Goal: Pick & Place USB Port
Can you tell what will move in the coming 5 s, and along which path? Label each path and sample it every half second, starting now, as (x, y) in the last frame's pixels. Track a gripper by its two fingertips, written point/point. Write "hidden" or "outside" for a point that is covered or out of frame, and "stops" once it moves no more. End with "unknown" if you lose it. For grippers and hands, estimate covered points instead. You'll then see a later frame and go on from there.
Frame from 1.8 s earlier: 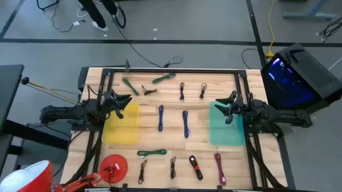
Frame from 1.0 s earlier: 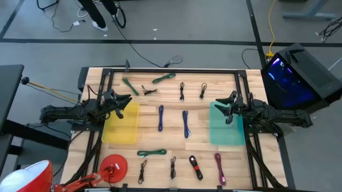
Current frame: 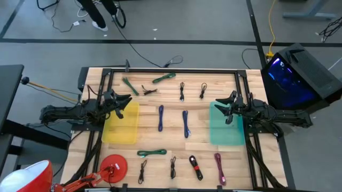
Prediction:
green coiled cable: (130, 86) (130, 86) (130, 86) (130, 86) (130, 86) (130, 86) (132, 82) (134, 78) (139, 77) (158, 90) (172, 102)
robot's left gripper: (131, 96)/(133, 98) (124, 85)/(126, 88) (126, 76)/(129, 77) (130, 79)/(133, 79) (128, 86)/(134, 86) (127, 88)/(134, 87) (130, 87)/(130, 87) (130, 81)/(130, 81) (140, 82)/(140, 82) (167, 100)/(167, 100) (171, 105)/(172, 105)
robot's right gripper: (215, 105)/(216, 100) (218, 98)/(220, 93) (220, 96)/(221, 92) (218, 102)/(219, 97) (218, 102)/(219, 97) (219, 102)/(219, 97) (219, 102)/(219, 97) (219, 102)/(219, 97) (219, 101)/(219, 96) (206, 102)/(206, 97) (181, 105)/(181, 99)

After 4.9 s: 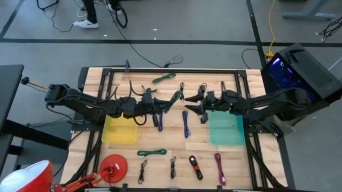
green coiled cable: (172, 101) (172, 103) (174, 103) (176, 103) (212, 106) (226, 113) (227, 122) (227, 124) stops
robot's left gripper: (171, 104)/(172, 104) (171, 105)/(171, 105) (172, 107)/(172, 107) (170, 106)/(171, 110) (159, 105)/(160, 107) (157, 104)/(159, 106) (157, 104)/(158, 107) (156, 102)/(158, 104) (155, 83)/(157, 86) (159, 75)/(162, 78) (157, 74)/(161, 79)
robot's right gripper: (184, 105)/(184, 99) (176, 106)/(175, 100) (175, 102)/(175, 97) (178, 100)/(178, 100) (213, 101)/(213, 101) (226, 111)/(227, 110) (226, 118)/(226, 118) (223, 118)/(227, 115) (204, 110)/(210, 104) (190, 112)/(193, 104) (187, 116)/(190, 107)

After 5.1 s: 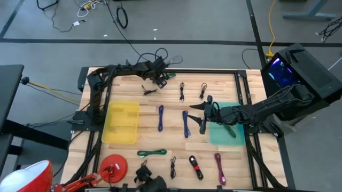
green coiled cable: (164, 78) (164, 78) (163, 74) (162, 71) (171, 80) (184, 93) (185, 95) (187, 97) (189, 99) (192, 98) (218, 108)
robot's left gripper: (157, 74)/(161, 80) (155, 75)/(160, 80) (156, 80)/(158, 82) (154, 77)/(154, 77) (161, 77)/(162, 77) (174, 96)/(175, 97) (180, 104)/(180, 104) (180, 103)/(180, 103) (181, 105)/(182, 106) (178, 105)/(179, 108) (168, 103)/(169, 107)
robot's right gripper: (187, 115)/(190, 107) (187, 115)/(190, 107) (187, 115)/(190, 107) (187, 114)/(190, 106) (188, 109)/(191, 101) (187, 105)/(190, 98) (188, 101)/(191, 93) (186, 104)/(187, 96) (180, 100)/(181, 95) (185, 98)/(185, 97) (214, 110)/(214, 109)

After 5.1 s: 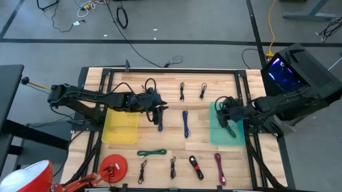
green coiled cable: (223, 110) (222, 122) stops
green coiled cable: (152, 153) (152, 153) (152, 153) (152, 153) (152, 153) (152, 153) (152, 153) (152, 152) (156, 150) (162, 138) (167, 119)
robot's left gripper: (167, 103)/(168, 107) (165, 104)/(166, 108) (165, 104)/(166, 108) (157, 131)/(157, 134) (152, 151)/(152, 154) (153, 152)/(153, 155) (151, 150)/(152, 154) (150, 151)/(151, 155) (152, 152)/(152, 153) (161, 134)/(161, 135) (158, 110)/(158, 111)
robot's right gripper: (217, 112)/(217, 112) (223, 121)/(223, 121) (220, 118)/(225, 114) (206, 112)/(209, 106) (201, 112)/(203, 106) (197, 115)/(199, 108) (197, 115)/(199, 108) (197, 115)/(199, 108) (197, 114)/(199, 107) stops

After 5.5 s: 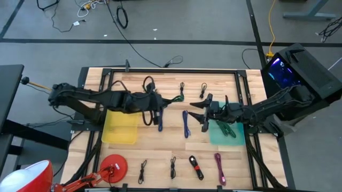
green coiled cable: (173, 100) (180, 98) (166, 99) (155, 100) (160, 102) (165, 104) (166, 103) (176, 99) (196, 106) (217, 115) (225, 120)
robot's left gripper: (171, 101)/(171, 101) (178, 99)/(178, 100) (162, 98)/(162, 99) (159, 101)/(159, 102) (166, 105)/(166, 106) (167, 105)/(167, 106) (167, 104)/(167, 106) (164, 102)/(164, 106) (159, 102)/(159, 106) stops
robot's right gripper: (188, 112)/(190, 104) (188, 104)/(190, 96) (187, 106)/(189, 98) (185, 108)/(186, 100) (173, 108)/(174, 99) (167, 105)/(168, 97) (167, 102)/(167, 102) (175, 98)/(175, 98) (208, 99)/(208, 99) (224, 114)/(224, 114) (225, 118)/(225, 117)

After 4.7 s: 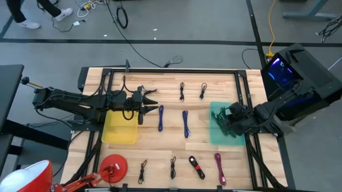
dark blue coiled cable: (161, 118) (161, 118) (161, 118) (161, 118) (161, 118) (161, 118) (161, 118) (161, 118) (162, 118) (167, 112) (173, 106)
robot's left gripper: (158, 103)/(159, 107) (158, 103)/(159, 107) (158, 102)/(159, 106) (159, 110)/(161, 112) (158, 113)/(160, 115) (160, 114)/(163, 116) (160, 118)/(163, 120) (159, 119)/(163, 121) (161, 120)/(164, 122) (161, 121)/(162, 121) (165, 114)/(165, 114)
robot's right gripper: (225, 117)/(225, 117) (225, 116)/(226, 115) (218, 109)/(221, 107) (206, 108)/(209, 103) stops

